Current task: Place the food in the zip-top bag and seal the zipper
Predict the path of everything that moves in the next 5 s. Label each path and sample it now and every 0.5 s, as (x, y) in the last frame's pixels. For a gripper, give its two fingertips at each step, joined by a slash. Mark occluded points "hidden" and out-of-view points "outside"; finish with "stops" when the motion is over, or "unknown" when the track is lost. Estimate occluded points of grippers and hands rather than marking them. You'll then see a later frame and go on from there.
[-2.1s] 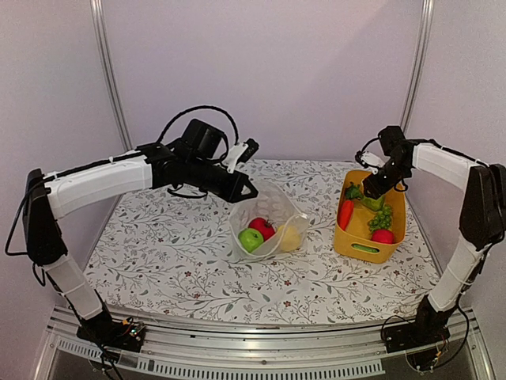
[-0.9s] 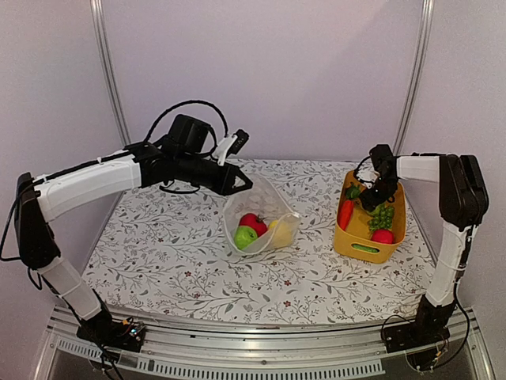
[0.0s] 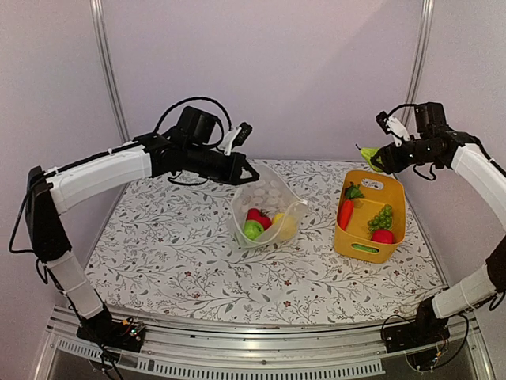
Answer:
clear zip-top bag: (267, 208) (267, 216) (267, 218) (266, 212) (266, 212) (262, 217) (261, 214) stops
green pear: (372, 157) (315, 174) (274, 202) (278, 226) hidden (266, 238) (268, 237) (271, 230) stops
robot's left gripper: (257, 177)/(257, 177) (263, 185)/(263, 185) (263, 187)/(264, 187) (260, 180)/(261, 180) (259, 178)/(261, 178) (244, 189)/(254, 190) (236, 190)/(237, 190) (241, 181)/(241, 181) (241, 186)/(241, 186) (243, 190)/(243, 190) (239, 187)/(239, 187)
robot's right gripper: (373, 162)/(387, 154) (311, 182)/(313, 163) (269, 206)/(273, 183) (273, 210)/(277, 181) (274, 248)/(269, 221) (268, 235)/(268, 235) (268, 230)/(268, 230) (289, 210)/(289, 187) (358, 187)/(365, 175) (363, 198)/(374, 191) (371, 206)/(383, 199)

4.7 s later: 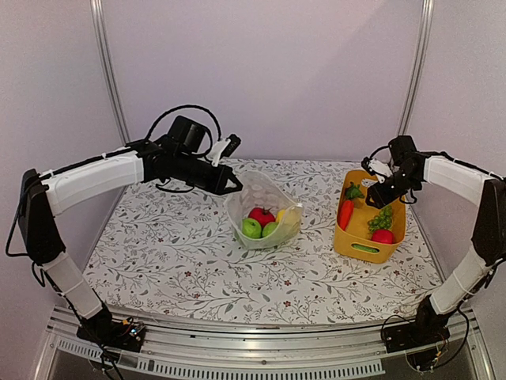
green pear: (274, 232) (273, 231) (272, 231) (270, 230) (267, 228) (266, 225) (272, 226) (278, 229) stops
orange carrot with green leaves: (347, 208) (347, 208) (347, 208) (347, 208) (350, 210) (359, 178) (328, 160) (283, 154) (275, 174) (270, 193) (264, 212)
yellow lemon: (288, 221) (288, 221) (288, 221) (287, 221) (284, 219) (276, 215) (275, 215) (275, 217) hidden hidden hidden
robot's left gripper: (240, 188)/(240, 188) (240, 187)/(240, 187) (240, 187)/(240, 187) (236, 184)/(236, 184) (232, 182)/(232, 182) (235, 179)/(235, 179) (259, 180)/(259, 180) (264, 189)/(264, 189) (246, 194)/(247, 194) (237, 191)/(237, 191) (234, 189)/(234, 189)
robot's right gripper: (368, 202)/(380, 195) (374, 213)/(386, 205) (359, 195)/(371, 191) (346, 202)/(357, 202) (346, 205)/(354, 206) (358, 181)/(365, 182) (335, 153)/(338, 147) (287, 166)/(286, 155) (258, 200)/(257, 187) (261, 214)/(260, 202) (265, 217)/(264, 206)

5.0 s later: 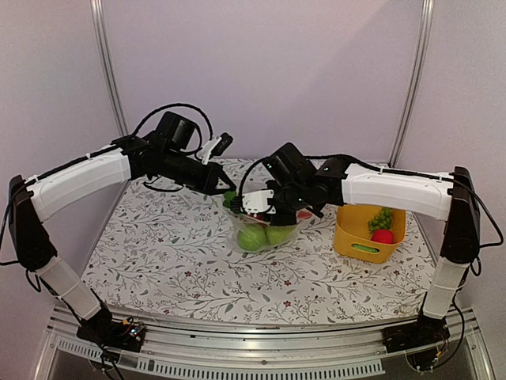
clear zip-top bag: (263, 220) (260, 221) (259, 221) (257, 221) (251, 225) (251, 226) (253, 225) (250, 226) (246, 229) (247, 231) (252, 228)
green pear: (279, 233) (273, 239) hidden (269, 246) (263, 249) stops
orange carrot with green leaves: (265, 211) (256, 220) (252, 225) (248, 227) (245, 229) (246, 230) (248, 230) (247, 231) (245, 234) stops
green apple: (251, 237) (247, 238) (245, 240) (241, 241) (234, 245) (232, 247) (233, 245) (234, 249) (234, 255) (235, 257) (235, 252)
robot's left gripper: (234, 189)/(234, 189) (232, 190)/(232, 190) (232, 191)/(233, 191) (230, 191)/(233, 192) (218, 193)/(220, 194) (227, 186)/(230, 187) (234, 185)/(234, 185) (224, 180)/(230, 183) (224, 190)/(232, 193) (213, 200)/(216, 201) (233, 192)/(233, 192)
robot's right gripper: (264, 216)/(263, 205) (261, 208)/(260, 184) (263, 249)/(257, 225) (252, 238)/(252, 238) (249, 229)/(249, 229) (250, 222)/(250, 222) (252, 223)/(252, 222) (254, 223)/(254, 222) (254, 224)/(254, 223) (253, 226)/(253, 224) (265, 221)/(265, 206)

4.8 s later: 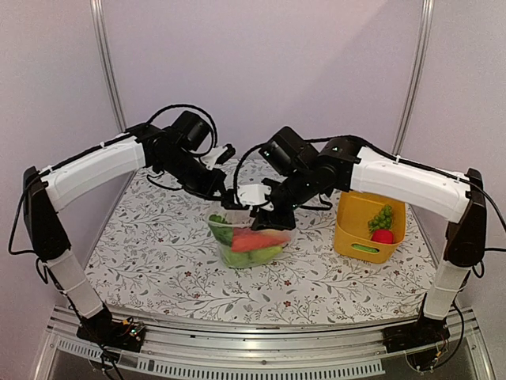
clear zip-top bag: (251, 231) (254, 224) (253, 225) (252, 226) (252, 226) (252, 226) (253, 225) (251, 224) (250, 223) (248, 223) (245, 222)
red apple: (382, 237) (382, 237) (382, 237) (382, 237) (383, 237) (374, 200) (317, 185) (257, 201) (255, 218) (257, 220) (253, 219)
green apple: (236, 255) (235, 247) (235, 248) (236, 249) (236, 249) (236, 249) (236, 248) (235, 246) (235, 245) (234, 245) (231, 244)
robot's left gripper: (227, 200)/(227, 200) (235, 199)/(235, 199) (235, 195)/(235, 195) (234, 195)/(234, 195) (234, 195)/(234, 195) (234, 194)/(234, 194) (237, 191)/(238, 191) (233, 190)/(233, 190) (232, 189)/(232, 189) (231, 188)/(231, 188) (228, 186)/(230, 186)
robot's right gripper: (255, 228)/(254, 217) (344, 181)/(349, 170) (371, 225)/(380, 210) (374, 240)/(385, 222) (376, 244)/(384, 232) (367, 199)/(376, 188) (303, 194)/(305, 176) (248, 213)/(247, 191) (245, 217)/(246, 186) (253, 239)/(250, 213) (248, 236)/(248, 235)

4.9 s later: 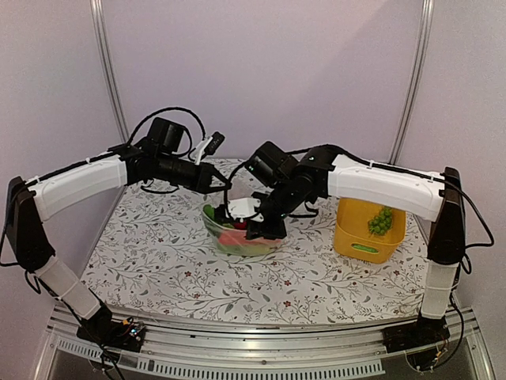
clear zip-top bag: (245, 222) (243, 226) (241, 223) (241, 222) (241, 222) (241, 222) (241, 222) (241, 222) (243, 222) (245, 222) (262, 223)
green pear: (256, 249) (259, 249) (252, 251) (251, 251) (251, 251) (251, 251) (251, 251) (251, 251) (252, 251) (252, 251) (268, 252)
orange carrot with green leaves: (242, 232) (241, 232) (238, 233) (238, 233) (238, 233) (238, 233) (238, 233) (238, 233) (239, 233) (239, 234) (255, 236)
red apple: (253, 219) (253, 218) (251, 219) (251, 219) (251, 219) (251, 219) (251, 219) (251, 219) (252, 219) (253, 219) (269, 220)
bunch of green grapes: (380, 221) (380, 221) (380, 221) (380, 221) (380, 221) hidden hidden hidden hidden (371, 161) (334, 156)
robot's left gripper: (230, 186)/(230, 186) (218, 190)/(219, 191) (222, 190)/(222, 190) (222, 191)/(222, 191) (222, 191)/(222, 191) (222, 191)/(222, 191) (222, 191)/(222, 191) (222, 191)/(222, 191) (223, 191)/(223, 191) (228, 194)/(228, 194) (249, 193)/(249, 193)
robot's right gripper: (248, 238)/(248, 234) (252, 228)/(252, 228) (280, 206)/(282, 189) (360, 200)/(366, 188) (376, 220)/(378, 209) (374, 232)/(374, 220) (371, 233)/(370, 220) (372, 236)/(371, 223) (371, 212)/(371, 211) (369, 153)/(369, 152) (334, 135)/(335, 134)

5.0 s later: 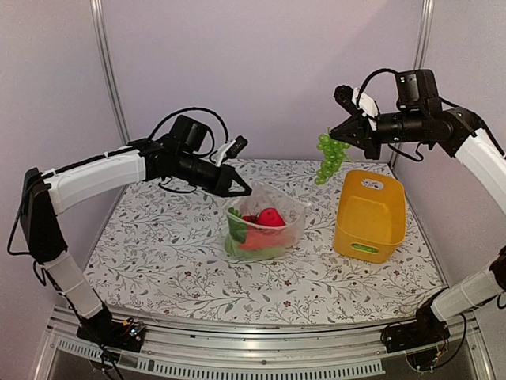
clear zip-top bag: (263, 223) (265, 225) (264, 225) (262, 225) (261, 225) (259, 226) (255, 228) (253, 225) (249, 225) (246, 224) (246, 222)
green pear: (270, 252) (272, 252) (271, 252) (270, 252) (270, 252) (269, 252) (266, 254) (262, 252) stops
orange carrot with green leaves: (256, 236) (259, 237) (259, 237) (257, 238) (255, 238) (254, 238) (252, 238) (248, 233) (241, 232) stops
bunch of green grapes: (331, 156) (292, 185) (273, 210) (266, 224) (266, 228) (266, 229) (267, 227) (260, 223) (253, 224) stops
green apple: (238, 246) (243, 248) (243, 248) (242, 248) (241, 248) (241, 248) (237, 250) (233, 244) (235, 235) (235, 229) (235, 228)
robot's left gripper: (250, 193)/(250, 193) (252, 196)/(252, 196) (246, 198)/(246, 198) (245, 198)/(245, 198) (243, 197)/(243, 197) (238, 196)/(243, 197) (231, 195)/(231, 195) (238, 185)/(241, 186) (233, 192)/(233, 192) (231, 190)/(231, 190) (230, 189)/(230, 189)
robot's right gripper: (332, 135)/(332, 134) (286, 153)/(286, 153) (264, 198)/(264, 197) (247, 221)/(248, 209) (258, 227)/(256, 207) (259, 243)/(258, 241) (256, 228)/(256, 228) (253, 225)/(253, 224) (282, 215)/(283, 202) (364, 199)/(370, 190) (359, 231)/(366, 220)

